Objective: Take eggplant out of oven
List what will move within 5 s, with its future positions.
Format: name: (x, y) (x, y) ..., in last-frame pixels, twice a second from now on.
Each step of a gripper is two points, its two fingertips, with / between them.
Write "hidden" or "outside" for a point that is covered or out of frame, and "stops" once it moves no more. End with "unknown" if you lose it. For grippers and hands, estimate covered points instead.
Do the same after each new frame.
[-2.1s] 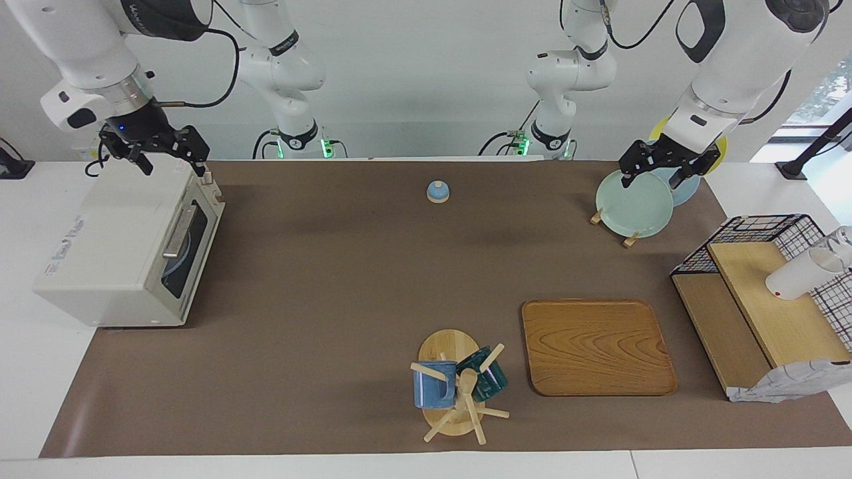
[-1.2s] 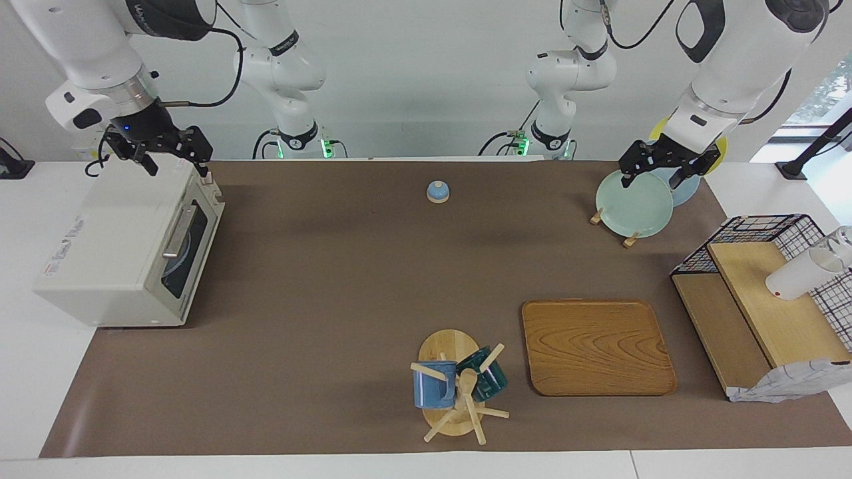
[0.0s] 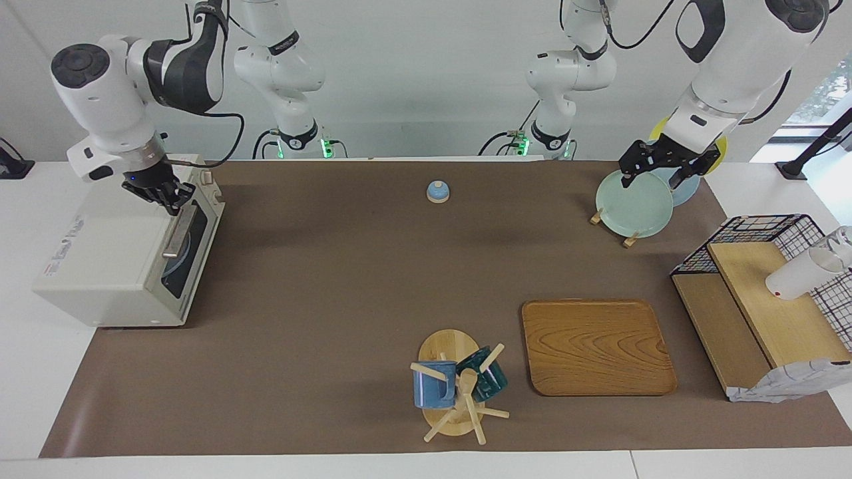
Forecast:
oven door: (188, 247) (188, 247) (188, 247) (190, 247) (197, 249) (206, 250) (216, 254) (227, 265) stops
light blue plate: (173, 249) (173, 249) (173, 249) (173, 249) (173, 249) (173, 249) (177, 249) (182, 251) (186, 252) stops
dark purple eggplant: hidden hidden hidden hidden hidden hidden (165, 247) (176, 250) (182, 250) stops
robot's right gripper: (172, 212)/(172, 212) (179, 221)/(179, 221) (184, 223)/(185, 223) (190, 225)/(190, 225) (212, 232)/(213, 232) (230, 242)/(231, 242) (253, 261)/(253, 261) (266, 273)/(266, 274) (271, 283)/(271, 283) (260, 271)/(280, 274) (235, 251)/(265, 253)

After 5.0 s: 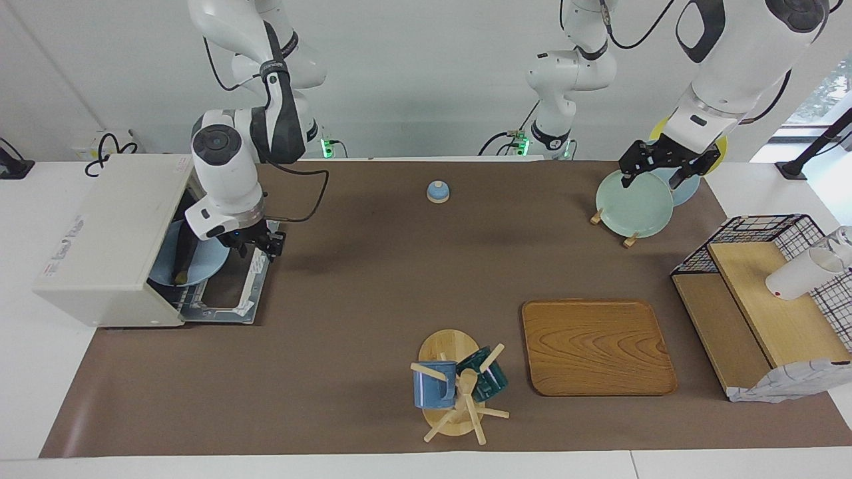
light blue plate: (190, 253) (190, 253) (189, 253) (188, 254) (194, 265) (270, 259) (369, 275) (423, 276) (432, 277) stops
dark purple eggplant: (185, 251) (185, 251) (185, 251) (186, 252) (193, 262) (257, 255) (355, 270) (411, 271) (421, 272) (429, 277) (437, 279)
robot's left gripper: (628, 183)/(673, 183) (628, 183)/(673, 183) (628, 183)/(673, 183) (628, 183)/(673, 183) (628, 183)/(673, 183) (628, 183)/(673, 183) (628, 183)/(673, 183) (628, 183)/(673, 183) (628, 183)/(673, 183) (628, 183)/(673, 183) (610, 183)/(656, 185)
robot's right gripper: (235, 251)/(265, 253) (203, 250)/(234, 250) (211, 257)/(239, 256) (223, 254)/(231, 254) (237, 255)/(238, 255) (301, 253)/(303, 253) (419, 278)/(420, 278) (470, 273)/(471, 273) (462, 276)/(471, 278) (437, 270)/(451, 273) (310, 293)/(310, 293)

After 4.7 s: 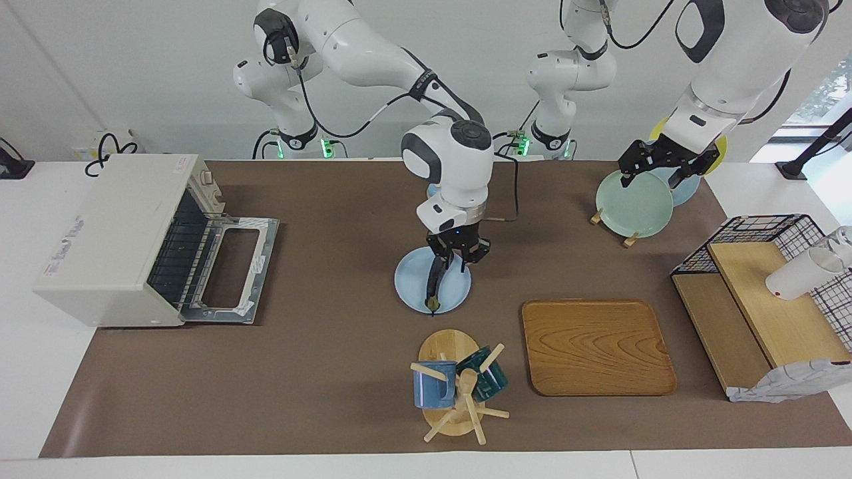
oven door: (230, 270) (230, 270) (230, 270) (230, 269) (224, 261) (206, 252) (189, 247) stops
dark purple eggplant: (437, 279) (438, 279) (438, 279) (438, 279) (438, 279) (438, 279) (438, 279) (438, 280) (441, 282) (467, 286) (555, 312)
robot's left gripper: (626, 183)/(671, 183) (581, 185)/(626, 189) (512, 209)/(553, 218) (450, 234)/(486, 244) (433, 254)/(468, 263) (425, 259)/(459, 269) (422, 260)/(455, 269) (426, 261)/(455, 269) (434, 266)/(449, 270) (457, 267)/(474, 270) (536, 284)/(554, 286)
robot's right gripper: (379, 285)/(390, 287) (290, 293)/(290, 293) (280, 282)/(280, 283) (269, 277)/(269, 277) (258, 266)/(258, 266) (205, 238)/(206, 238) (187, 233)/(191, 234) (174, 222)/(203, 225) (170, 194)/(217, 196) (169, 174)/(216, 178) (148, 179)/(196, 182)

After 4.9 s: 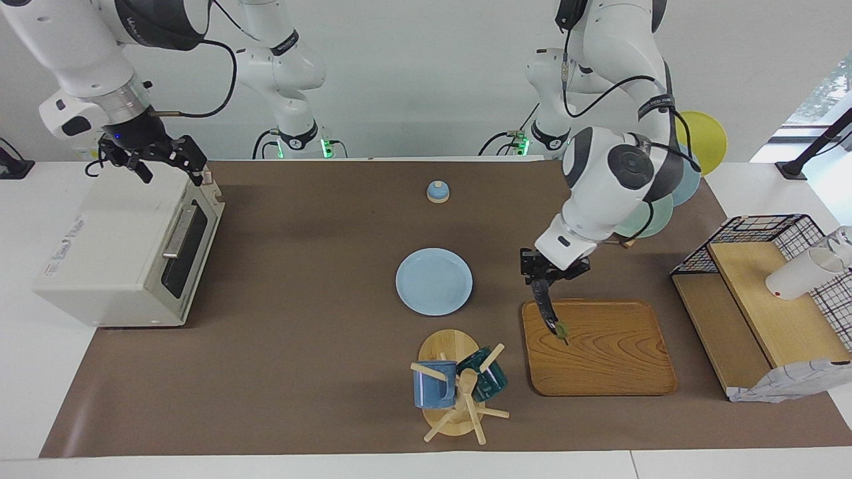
dark purple eggplant: (547, 309) (606, 331) (615, 354) stops
robot's left gripper: (525, 281)/(543, 283) (588, 302)/(606, 303) (597, 329)/(614, 329) (594, 328)/(626, 329) (597, 328)/(635, 328) (634, 287)/(677, 287) (646, 212)/(691, 212) (637, 185)/(680, 186) (635, 195)/(678, 195) (647, 187)/(692, 186) unknown

